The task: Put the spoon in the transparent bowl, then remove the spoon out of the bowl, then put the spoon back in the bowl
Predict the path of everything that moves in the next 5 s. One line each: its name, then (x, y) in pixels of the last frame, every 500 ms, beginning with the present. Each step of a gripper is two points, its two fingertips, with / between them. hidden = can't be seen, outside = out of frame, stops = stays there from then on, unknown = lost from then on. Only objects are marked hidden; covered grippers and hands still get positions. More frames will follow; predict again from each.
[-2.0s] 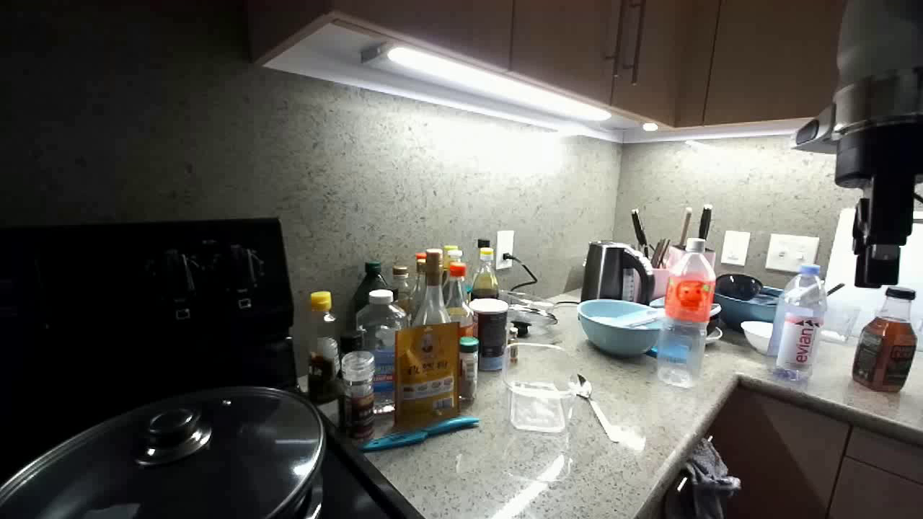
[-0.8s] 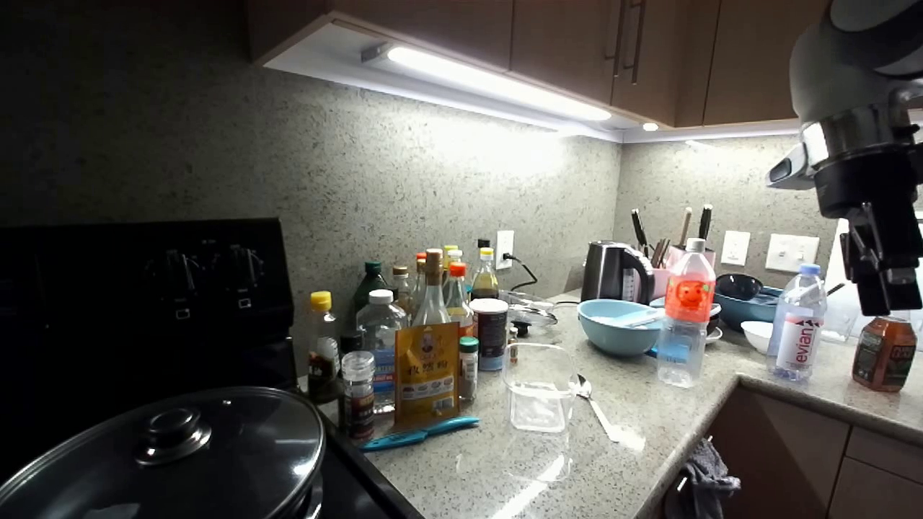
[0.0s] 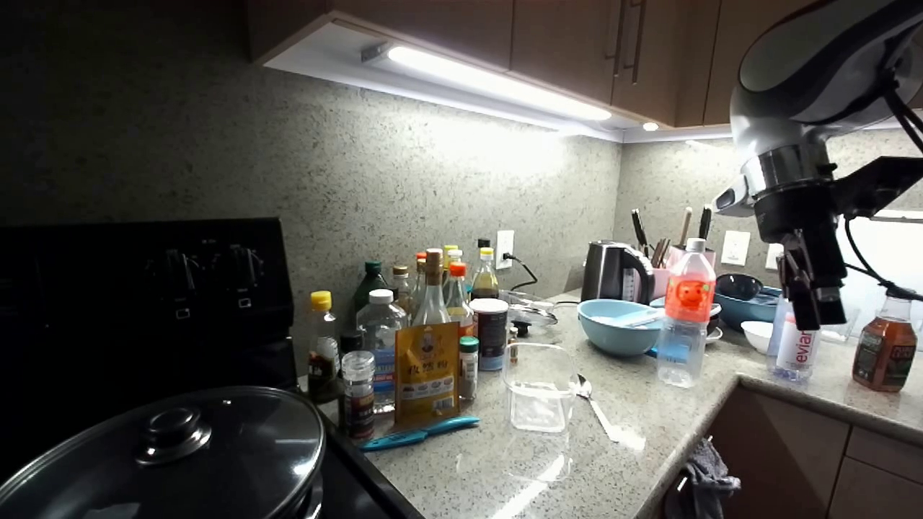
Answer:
gripper: (814, 331)/(835, 326) (723, 313)/(725, 315) (709, 313)/(708, 318) (687, 332)/(684, 341) (668, 346)/(663, 357) (649, 343)/(642, 355) (620, 354)/(611, 367) (622, 364)/(611, 376) (609, 371)/(597, 383) (604, 375)/(591, 386) (601, 373)/(588, 385)

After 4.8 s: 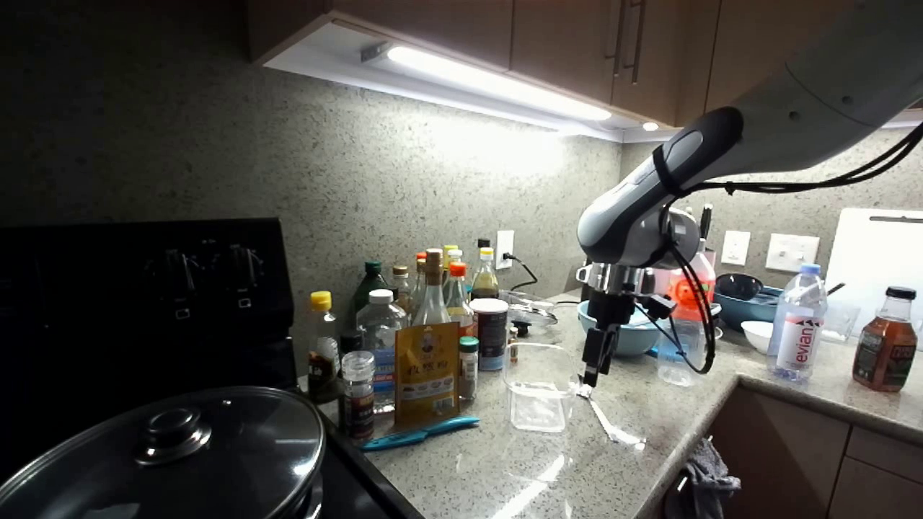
metal spoon: (594, 407) (594, 407) (594, 407) (594, 407) (594, 407) (595, 407) (596, 406) (591, 400) (571, 388) (546, 373) (543, 371)
transparent plastic bowl: (539, 389) (539, 389) (539, 389) (539, 389) (537, 388) (535, 388) (535, 388) (532, 387) (523, 388) (512, 391) (507, 395)
orange seasoning packet: (427, 375) (427, 375) (427, 375) (427, 375) (427, 375) (427, 375) (427, 375) (427, 375) (428, 381) (430, 396) (431, 460)
green-capped spice jar: (467, 369) (467, 369) (467, 369) (467, 369) (467, 369) (467, 369) (467, 369) (467, 369) (461, 373) (451, 381) (450, 383)
gripper: (603, 374)/(591, 386) (599, 371)/(585, 382) (597, 372)/(584, 382) (598, 380)/(585, 388) (592, 379)/(580, 389) (583, 383)/(574, 390) (577, 385)/(575, 388) (567, 379)/(566, 379) (545, 362)/(544, 362) (526, 341)/(525, 342) (524, 341)/(523, 342)

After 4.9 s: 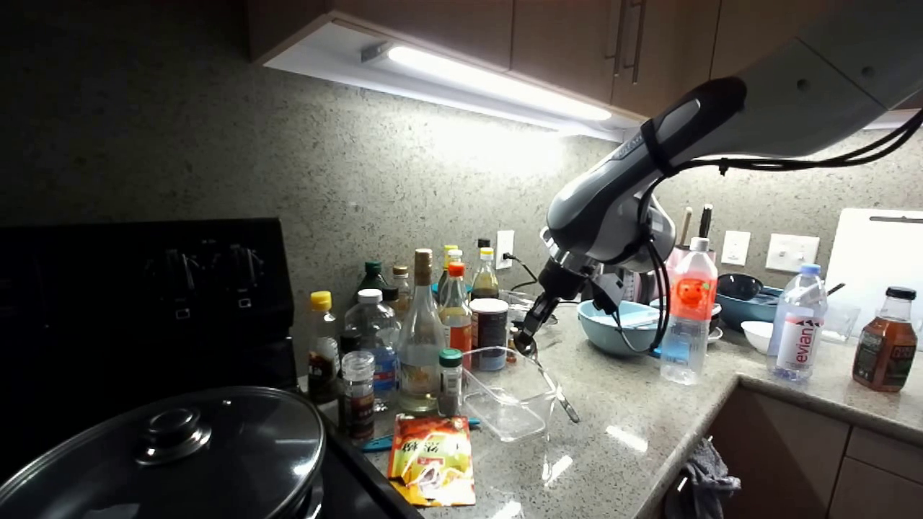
metal spoon: (545, 375) (533, 344) (523, 322) (514, 300) (518, 331) (527, 366) (573, 407) (582, 404) stops
transparent plastic bowl: (506, 395) (509, 395) (507, 396) (505, 396) (509, 399) (517, 402) (570, 425) (580, 422) stops
gripper: (523, 342)/(523, 342) (518, 307)/(517, 308) (511, 307)/(510, 308) (503, 264)/(503, 265) (496, 274)/(495, 275) (506, 325)/(505, 326) (550, 371)/(549, 371) (561, 368)/(560, 369) stops

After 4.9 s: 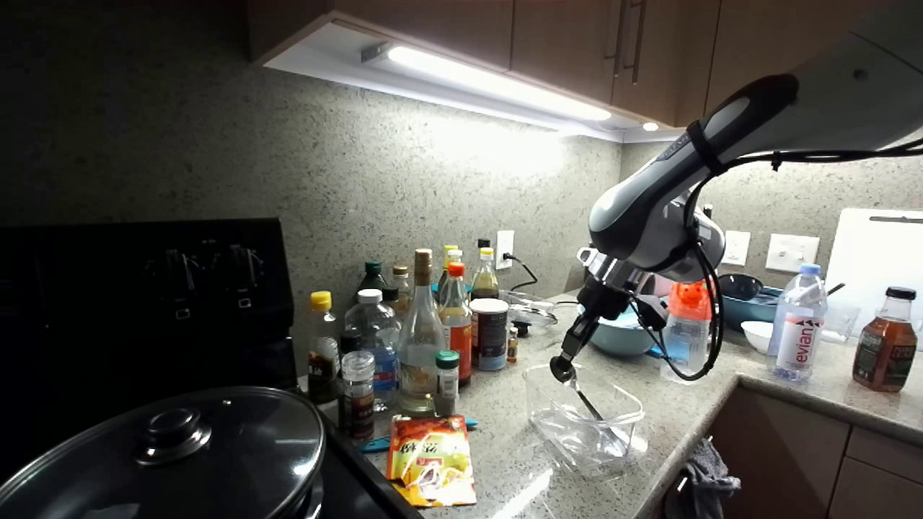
metal spoon: (586, 404) (574, 406) stops
gripper: (561, 368)/(560, 369) (553, 353)/(545, 359) (554, 351)/(544, 358) (555, 346)/(539, 358) (560, 355)/(543, 367) (576, 360)/(557, 370) (581, 364)/(561, 375) (567, 355)/(546, 367) (537, 326)/(519, 339) (532, 316)/(510, 332) (534, 319)/(510, 327)

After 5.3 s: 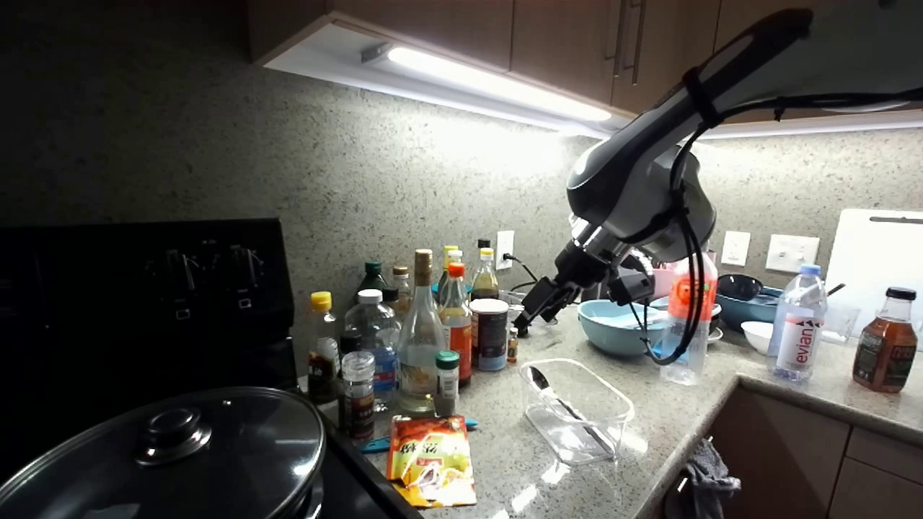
gripper: (543, 319)/(519, 326) (552, 340)/(528, 344) (566, 349)/(541, 352) (570, 355)/(545, 357) (573, 361)/(545, 361) (558, 354)/(531, 357) (536, 334)/(509, 341) (537, 325)/(510, 331) (527, 276)/(498, 282) (531, 288)/(503, 295) (556, 317)/(526, 323)

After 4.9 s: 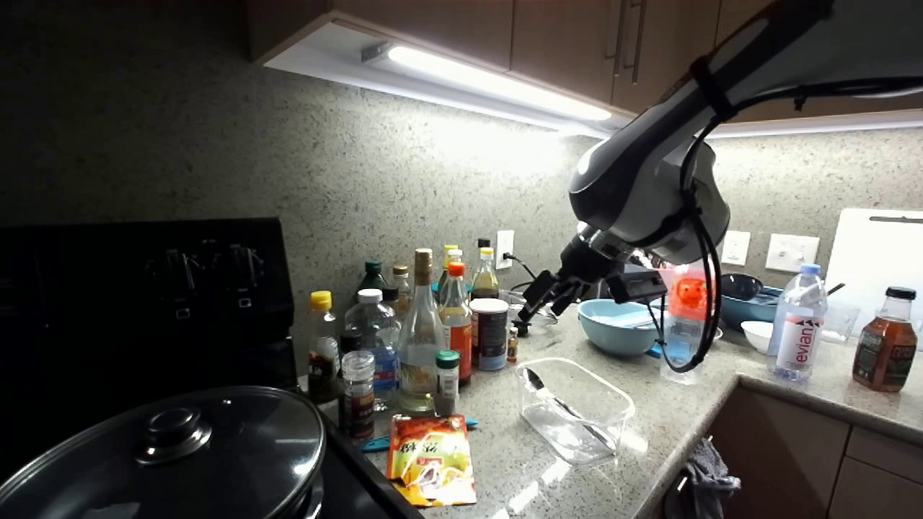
metal spoon: (565, 408) (565, 408) (565, 408) (565, 408) (565, 408) (565, 408) (566, 406) (571, 399) (578, 389) (575, 378) (558, 350)
transparent plastic bowl: (574, 411) (574, 411) (574, 411) (574, 411) (574, 411) (573, 412) (573, 410) (575, 399) (578, 389) (579, 383) (568, 377)
gripper: (553, 313)/(523, 319) (559, 331)/(527, 336) (558, 333)/(527, 338) (565, 360)/(536, 372) (562, 367)/(534, 380) (559, 386)/(529, 393) (560, 387)/(529, 391) (571, 376)/(540, 377) (571, 376)/(554, 377) (554, 367)/(552, 368) (527, 337)/(526, 338)

